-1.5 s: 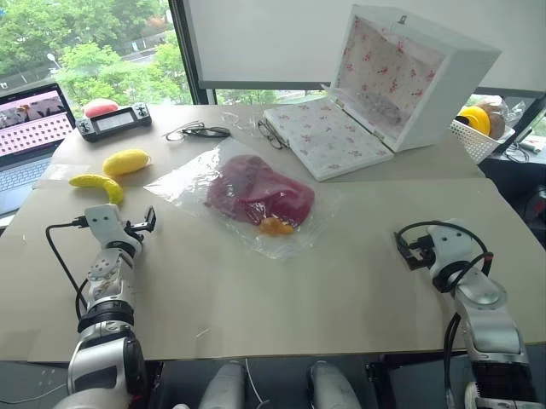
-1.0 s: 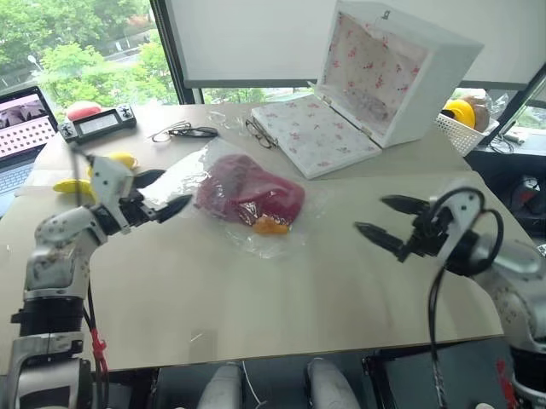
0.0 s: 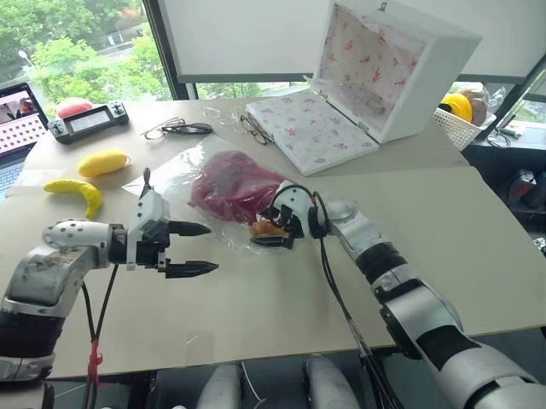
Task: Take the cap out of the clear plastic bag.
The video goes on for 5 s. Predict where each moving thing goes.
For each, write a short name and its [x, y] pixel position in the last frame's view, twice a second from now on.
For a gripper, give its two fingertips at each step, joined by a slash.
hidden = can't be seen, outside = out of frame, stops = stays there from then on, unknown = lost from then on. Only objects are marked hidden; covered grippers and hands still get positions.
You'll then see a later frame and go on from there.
orange toy chicken drumstick: [267, 229] [322, 203] [377, 177] [396, 190] [404, 204] [406, 205] [413, 208] [413, 209] [412, 209] stops
red baseball cap: [242, 187] [244, 188] [247, 188] [243, 188] [244, 188] [249, 188] [255, 188] [257, 188] [242, 186] [217, 183] [191, 180]
clear plastic bag: [229, 192] [231, 192] [233, 192] [229, 193] [230, 193] [235, 193] [241, 192] [242, 192] [227, 189] [202, 184] [177, 179]
left gripper: [212, 230]/[219, 266] [215, 224]/[224, 260] [218, 219]/[229, 254] [220, 216]/[232, 251] [223, 215]/[235, 249] [239, 219]/[250, 254] [270, 231]/[285, 264] [266, 238]/[284, 256] [244, 239]/[250, 245] [205, 227]/[209, 232] [166, 215]/[169, 218]
right gripper: [258, 214]/[250, 240] [313, 192]/[302, 210] [367, 169]/[354, 180] [390, 165]/[374, 173] [396, 139]/[363, 153] [332, 199]/[320, 233] [341, 227]/[328, 266] [342, 243]/[325, 284] [335, 245]/[318, 285] [326, 242]/[309, 281] [317, 239]/[301, 277]

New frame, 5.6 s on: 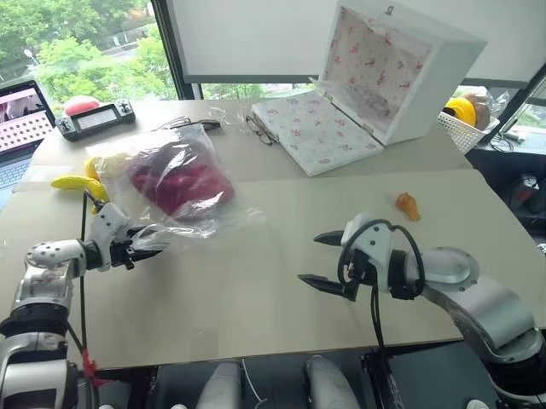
red baseball cap: [180, 180] [187, 191] [195, 193] [185, 194] [187, 194] [188, 195] [188, 188] [191, 168] [200, 171] [203, 177] [204, 177]
clear plastic bag: [168, 181] [173, 188] [183, 194] [175, 196] [177, 194] [177, 193] [179, 187] [185, 172] [187, 173] [189, 175] [192, 174]
left gripper: [163, 242]/[165, 249] [133, 209]/[147, 222] [148, 251]/[156, 266] [185, 231]/[190, 248] [182, 238]/[191, 255] [177, 232]/[186, 246] [179, 225]/[181, 228] [179, 177]/[181, 179] [199, 183]/[201, 186] [207, 194]/[209, 197] [212, 195]/[213, 197]
right gripper: [313, 239]/[297, 275] [311, 234]/[296, 270] [310, 233]/[295, 268] [309, 233]/[295, 269] [310, 232]/[295, 267] [311, 231]/[295, 266] [305, 226]/[290, 261] [280, 205]/[260, 238] [256, 183]/[232, 202] [253, 182]/[228, 199] [243, 181]/[229, 193]

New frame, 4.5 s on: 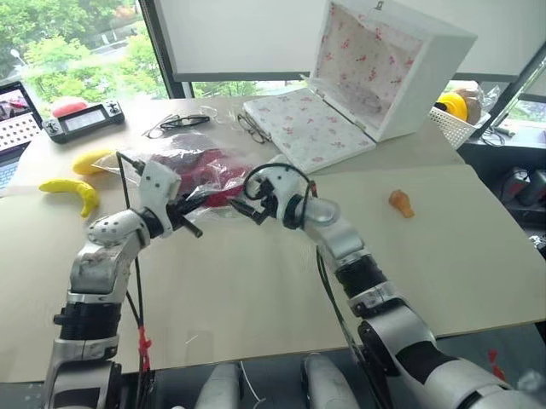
red baseball cap: [203, 177] [204, 177] [205, 177] [204, 177] [202, 177] [201, 177] [202, 178] [207, 185] [225, 190] [243, 190] [247, 189]
clear plastic bag: [189, 175] [192, 174] [194, 174] [194, 176] [193, 177] [192, 177] [193, 179] [201, 186] [215, 194] [231, 200] [238, 199]
left gripper: [207, 194]/[209, 197] [212, 195]/[213, 197] [216, 196]/[217, 198] [218, 198]/[220, 200] [219, 198]/[220, 200] [219, 198]/[221, 200] [221, 199]/[223, 202] [232, 206]/[234, 209] [237, 209]/[238, 212] stops
right gripper: [253, 182]/[228, 199] [243, 181]/[229, 193] [233, 184]/[228, 191] [224, 198]/[221, 203] [226, 195]/[224, 200] [229, 192]/[226, 196] [232, 193]/[231, 196] [250, 199]/[249, 203] [274, 208]/[272, 212] [290, 211]/[289, 215] [294, 210]/[292, 214]

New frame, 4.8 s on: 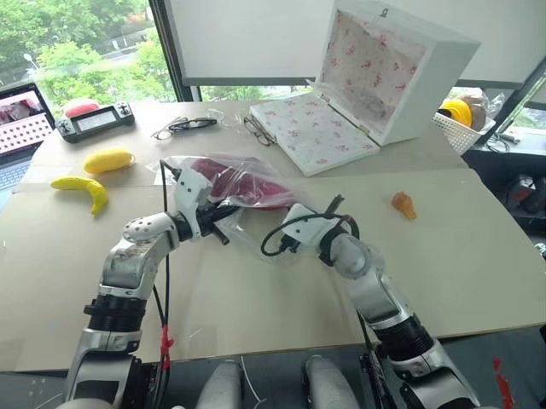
red baseball cap: [242, 185] [253, 194] [264, 204] [291, 228] [323, 157] [336, 124] [311, 175] [300, 200] stops
clear plastic bag: [237, 199] [240, 198] [243, 197] [243, 196] [245, 202] [236, 204] [224, 207] [223, 213] [220, 219] stops
left gripper: [238, 205]/[240, 208] [238, 205]/[239, 208] [237, 205]/[239, 208] [238, 203]/[240, 206] [236, 207]/[238, 210] [220, 215]/[221, 218] [204, 225]/[201, 237] [201, 228]/[203, 260] [215, 242]/[213, 278] [204, 215]/[212, 236] [117, 204]/[144, 198]
right gripper: [289, 205]/[288, 209] [301, 217]/[299, 221] [312, 229]/[310, 233] [328, 227]/[327, 231] [397, 118]/[396, 123] [387, 92]/[386, 97] [319, 194]/[317, 198] [309, 240]/[296, 259] [320, 230]/[301, 258] [336, 202]/[313, 230] [415, 208]/[381, 216]

